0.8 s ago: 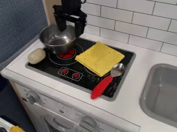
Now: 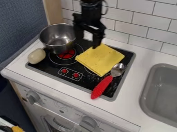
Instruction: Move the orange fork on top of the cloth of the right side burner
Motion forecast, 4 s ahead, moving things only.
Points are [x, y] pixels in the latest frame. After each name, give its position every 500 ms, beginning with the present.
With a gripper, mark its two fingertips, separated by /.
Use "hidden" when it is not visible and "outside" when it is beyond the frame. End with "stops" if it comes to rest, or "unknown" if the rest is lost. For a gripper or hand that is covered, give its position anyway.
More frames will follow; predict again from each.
spoon with red handle: [108, 81] [108, 81] [108, 81] [110, 82] [112, 83] [111, 77] [108, 54] [103, 45] [98, 50]
black robot gripper: [79, 40]/[95, 48] [87, 63]/[102, 71] [95, 85]/[110, 95] [98, 86]/[110, 95] [102, 87]/[110, 95] [102, 81]/[110, 88] [100, 58]/[108, 63] [96, 49]/[103, 53] [89, 50]/[101, 55]

